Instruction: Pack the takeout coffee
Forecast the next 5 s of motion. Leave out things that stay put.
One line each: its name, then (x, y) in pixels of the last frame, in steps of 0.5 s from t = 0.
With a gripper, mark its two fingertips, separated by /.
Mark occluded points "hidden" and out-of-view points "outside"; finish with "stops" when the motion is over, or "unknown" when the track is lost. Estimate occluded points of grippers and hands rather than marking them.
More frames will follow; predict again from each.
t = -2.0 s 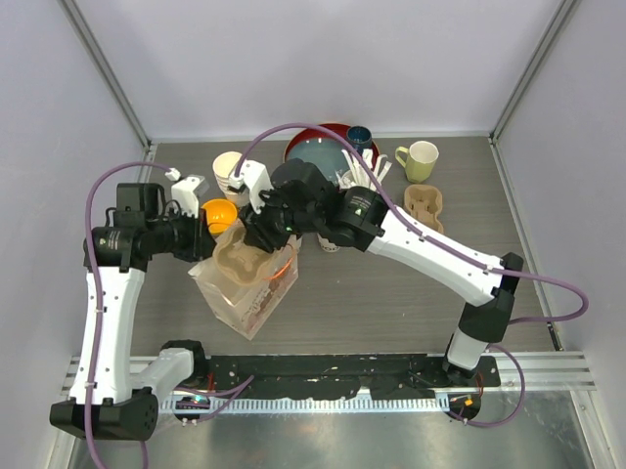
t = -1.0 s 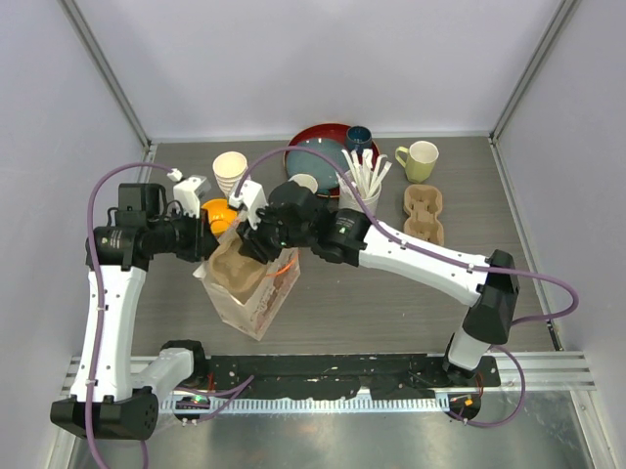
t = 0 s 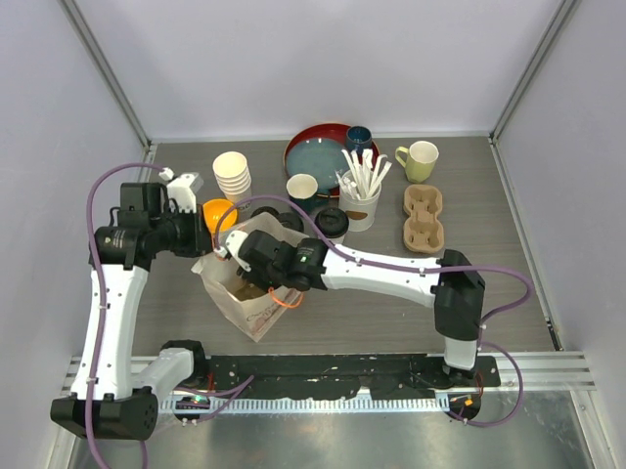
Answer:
paper bag with orange handles: (251, 276) (254, 278) (255, 280) (255, 280) (253, 278) (251, 276) (250, 275) (251, 287) (249, 286) (244, 285) (238, 285)
brown cardboard cup carrier: (254, 285) (257, 289) (259, 293) (259, 295) hidden hidden (260, 292) (260, 294) (255, 297) (250, 298) (244, 299)
robot's left gripper: (217, 245)/(217, 245) (215, 244)/(215, 244) (224, 245)/(224, 245) (224, 247)/(224, 247) (222, 245)/(223, 246) (223, 246)/(223, 246) (224, 247)/(224, 247) (223, 253)/(223, 253) (222, 254)/(222, 254) (215, 258)/(215, 258) (203, 260)/(203, 260)
robot's right gripper: (264, 284)/(268, 275) (273, 288)/(277, 278) (274, 295)/(278, 286) (273, 296)/(278, 288) (267, 305)/(279, 287) (260, 301)/(276, 273) (255, 293)/(273, 264) (234, 267)/(255, 238) (233, 270)/(251, 238) (282, 205)/(309, 181) (303, 212)/(320, 190)

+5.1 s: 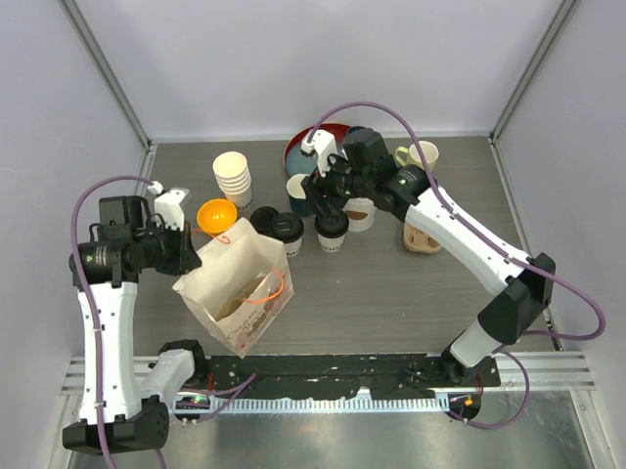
brown cardboard cup carrier: (243, 299) (231, 293) (233, 292) (236, 291) (236, 291) (236, 291) (237, 290) (240, 290) stops
white coffee cup with black lid: (332, 230) (332, 230) (331, 230) (330, 231) (330, 228) (331, 226) (331, 222) (327, 213) (281, 210) (251, 236) (256, 249)
robot's right gripper: (305, 208)/(319, 188) (313, 197)/(328, 189) (310, 212)/(324, 206) (312, 214)/(323, 210) (313, 216)/(322, 212) (315, 218)/(321, 216) (318, 221)/(319, 220) (319, 210)/(320, 210) (276, 193)/(277, 192) (257, 237)/(257, 236) (249, 253)/(249, 252)

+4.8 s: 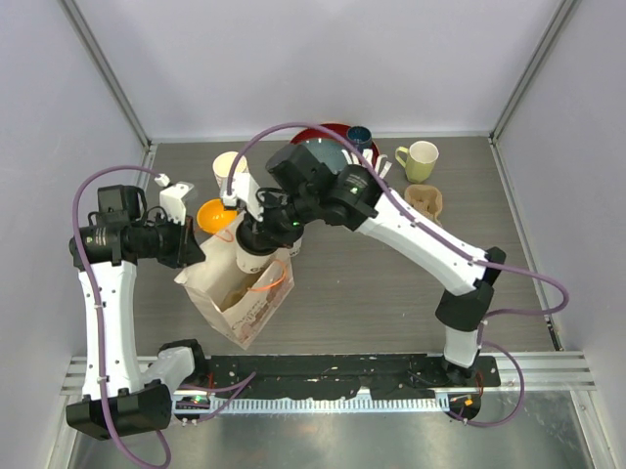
white coffee cup with black lid: (255, 245) (258, 259) (258, 263) (257, 264) (257, 264) (255, 264) stops
robot's right gripper: (256, 246)/(256, 246) (255, 262)/(255, 261) (263, 274)/(263, 273) (259, 273)/(259, 273) (256, 274)/(256, 274) (254, 283)/(256, 266) (251, 284)/(256, 253) (239, 269)/(246, 234) (226, 256)/(236, 219) (228, 249)/(239, 208) (312, 180)/(334, 161)

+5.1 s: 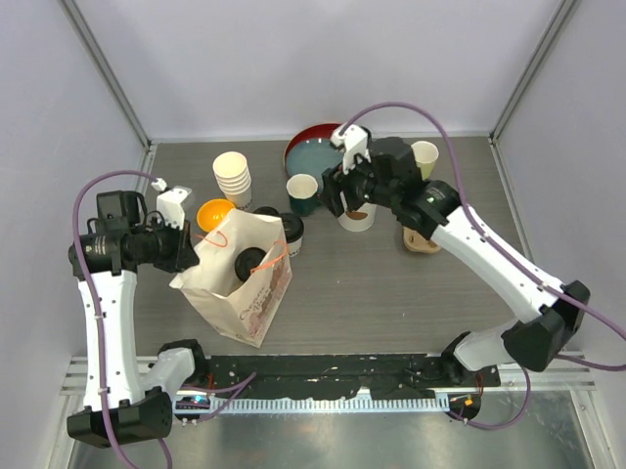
paper bag with orange handles: (238, 278) (217, 273) (217, 273) (217, 274) (217, 274) (217, 274) (217, 274) (217, 274) (217, 274) (217, 274) (222, 272)
white coffee cup with black lid: (250, 267) (230, 268) (227, 266) (227, 266) (227, 266) (227, 266) (227, 266) (227, 266) (227, 266) (227, 266) (234, 264)
white coffee cup with black lid: (288, 234) (288, 234) (288, 234) (287, 234) (287, 237) (293, 240) (303, 248) (309, 255) (310, 256) (310, 254) (310, 240)
robot's left gripper: (198, 259)/(198, 259) (189, 252)/(189, 252) (186, 256)/(186, 256) (185, 257)/(185, 257) (185, 257)/(185, 257) (185, 257)/(185, 257) (185, 257)/(185, 257) (186, 257)/(186, 257) (186, 257)/(186, 257) (186, 257)/(186, 257) (193, 256)/(194, 256)
robot's right gripper: (318, 199)/(336, 184) (293, 213)/(306, 201) (267, 224)/(281, 214) (270, 225)/(281, 217) (271, 228)/(279, 221) (275, 230)/(284, 223) (285, 241)/(293, 233) (289, 251)/(302, 237) (291, 252)/(300, 243) (293, 255)/(298, 248) (303, 249)/(303, 248)

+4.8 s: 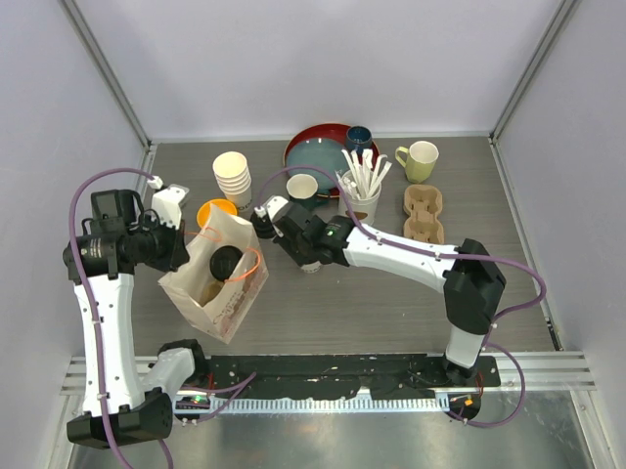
paper bag with orange handles: (217, 274) (229, 271) (230, 272) (231, 273) (231, 273) (231, 274) (232, 274) (233, 274) (234, 275) (236, 277) (239, 278)
brown cardboard cup carrier: (217, 288) (232, 282) (232, 282) (233, 282) (233, 282) hidden hidden hidden hidden hidden hidden
white coffee cup with black lid: (227, 266) (242, 263) (244, 262) (245, 261) hidden hidden hidden hidden hidden hidden hidden
white coffee cup with black lid: (309, 251) (312, 226) (268, 229) (232, 237) (213, 255) (209, 265) (213, 270) (217, 275) (222, 280) (229, 287) (225, 291)
robot's left gripper: (188, 257)/(188, 257) (201, 251)/(201, 251) (208, 247)/(208, 247) (191, 241)/(201, 246) (186, 249)/(189, 250) (192, 249)/(192, 249) (193, 250)/(193, 250) (193, 250)/(193, 250) (198, 250)/(198, 250) (201, 251)/(201, 251) (205, 250)/(205, 250)
robot's right gripper: (296, 251)/(296, 251) (308, 225)/(308, 224) (301, 178)/(301, 178) (240, 243)/(240, 242) (227, 260)/(227, 259) (207, 272)/(207, 271) (215, 268)/(214, 267) (223, 259)/(223, 258) (217, 289)/(217, 288) (226, 300)/(226, 300) (228, 309)/(228, 309)

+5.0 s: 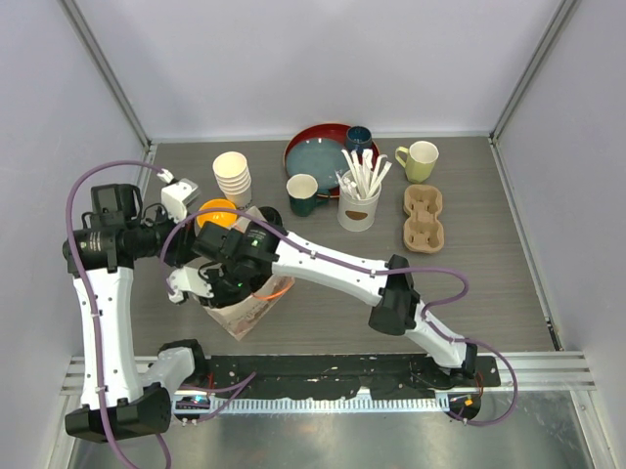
paper bag with orange handles: (239, 278) (242, 278) (245, 279) (246, 289) stops
white coffee cup with black lid: (225, 291) (225, 292) (225, 294) (228, 304) (228, 310) stops
robot's left gripper: (205, 250)/(205, 250) (205, 249)/(205, 249) (204, 249)/(204, 249) (200, 250)/(200, 250) (199, 252)/(199, 252) (199, 253)/(199, 253) (199, 254)/(199, 254) (198, 254)/(199, 254) (190, 247)/(204, 256) (178, 231)/(202, 245) (159, 239)/(190, 245)
robot's right gripper: (228, 309)/(228, 309) (231, 306)/(231, 305) (235, 316)/(231, 298) (235, 311)/(231, 282) (223, 285)/(223, 251) (241, 277)/(243, 240) (290, 206)/(311, 184) (297, 201)/(320, 184) (302, 197)/(326, 181) (367, 160)/(381, 156) (353, 180)/(366, 174)

